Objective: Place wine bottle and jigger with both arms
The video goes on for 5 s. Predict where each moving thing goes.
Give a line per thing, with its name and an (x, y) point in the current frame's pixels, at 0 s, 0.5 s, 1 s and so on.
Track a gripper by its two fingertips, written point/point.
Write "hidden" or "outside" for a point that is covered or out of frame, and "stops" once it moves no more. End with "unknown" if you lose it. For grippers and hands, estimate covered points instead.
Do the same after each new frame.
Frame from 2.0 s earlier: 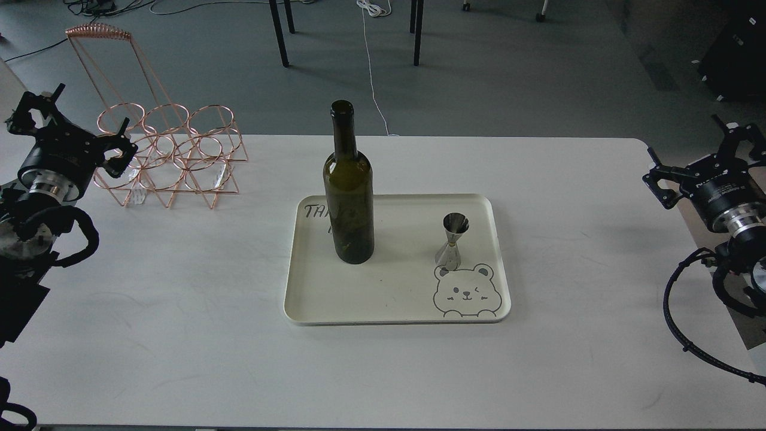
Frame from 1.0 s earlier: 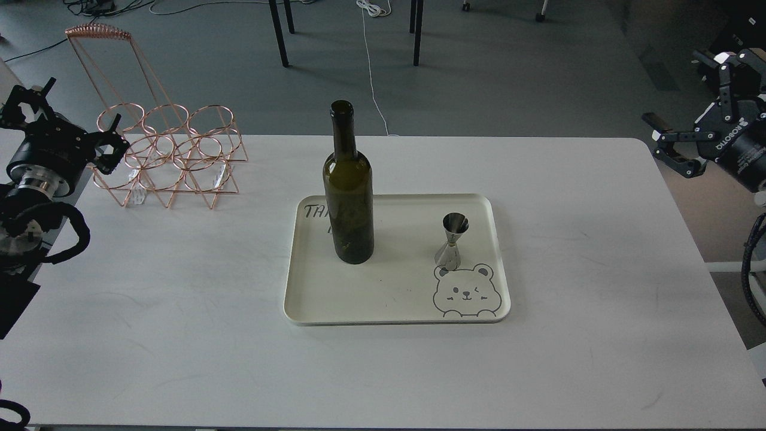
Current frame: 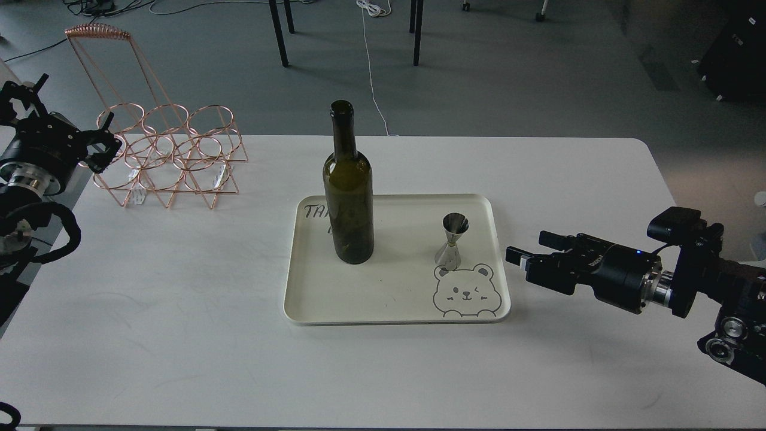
steel jigger: (451, 242) (451, 242) (451, 242) (451, 242) (450, 243) (449, 245) (449, 242) (472, 213) (548, 185) (613, 223) (611, 232)
robot's left gripper: (44, 79)/(106, 111) (46, 75)/(107, 107) (41, 75)/(104, 106) (38, 74)/(101, 105) (36, 74)/(100, 105) (36, 73)/(99, 104) (36, 68)/(100, 100) (35, 64)/(100, 96) (39, 62)/(103, 94) (41, 62)/(105, 95) (30, 60)/(95, 93)
robot's right gripper: (508, 254)/(538, 241) (476, 252)/(501, 233) (442, 254)/(464, 236) (432, 244)/(449, 230) (434, 247)/(447, 235) (438, 251)/(449, 241) (444, 246)/(446, 244) (469, 206)/(471, 204) (555, 176)/(557, 175) (611, 222)/(614, 221) (605, 229)/(612, 228)

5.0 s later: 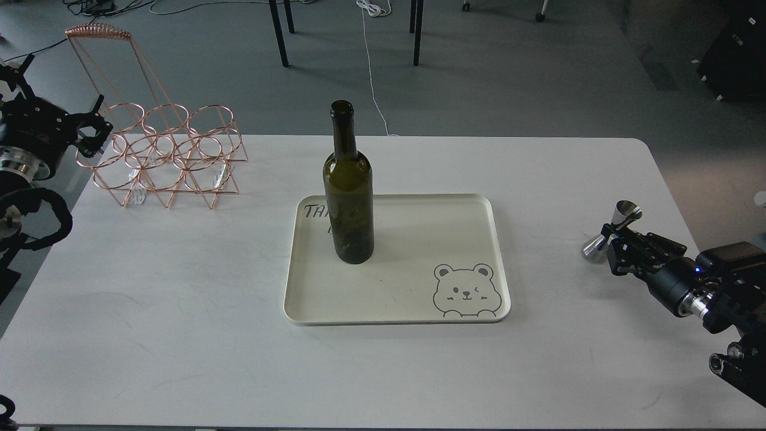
steel jigger: (610, 232) (601, 240) stops
robot's left gripper: (30, 60)/(95, 93) (29, 59)/(94, 93) (28, 58)/(93, 92) (6, 52)/(73, 88) (14, 14)/(80, 65) (155, 22)/(182, 86) (280, 109)/(261, 137) (321, 127)/(284, 114) (344, 160)/(306, 132) (362, 158)/(324, 131) (366, 148)/(333, 126)
robot's right gripper: (605, 230)/(612, 229) (585, 244)/(608, 239) (591, 259)/(624, 251) (651, 176)/(689, 173) outside/(736, 25) outside/(736, 43) outside/(765, 91) outside/(743, 107) stops

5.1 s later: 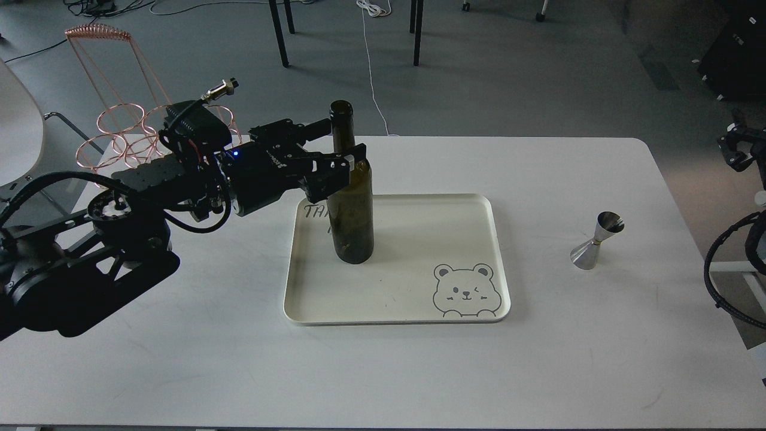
dark green wine bottle: (348, 192) (348, 192) (348, 191) (347, 190) (334, 175) (256, 109) (220, 93) (188, 81) (177, 80) (181, 88) (185, 101)
robot's left gripper: (365, 146)/(334, 126) (365, 142)/(339, 124) (362, 138)/(341, 124) (358, 133)/(347, 126) (350, 116)/(343, 111) (261, 40)/(253, 35) outside outside outside (175, 14)/(166, 10) (179, 32)/(168, 28)

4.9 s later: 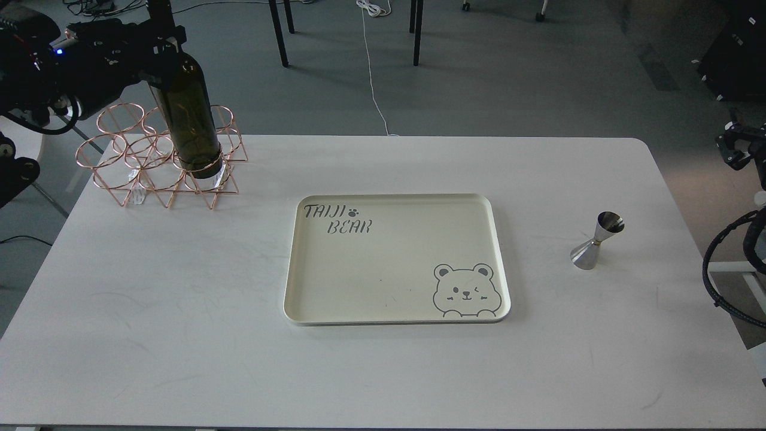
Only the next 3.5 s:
dark green wine bottle: (184, 98) (188, 112) (190, 117) (186, 130) stops
robot's left gripper: (179, 27)/(168, 23) (185, 47)/(170, 41) (193, 55)/(164, 44) (192, 40)/(143, 25) outside outside/(44, 32) outside/(46, 90) outside/(56, 114)
robot's right gripper: outside/(739, 106) outside/(738, 106) outside/(738, 106) outside/(738, 106) outside/(744, 105) outside/(761, 119) outside/(758, 136) outside/(724, 177)

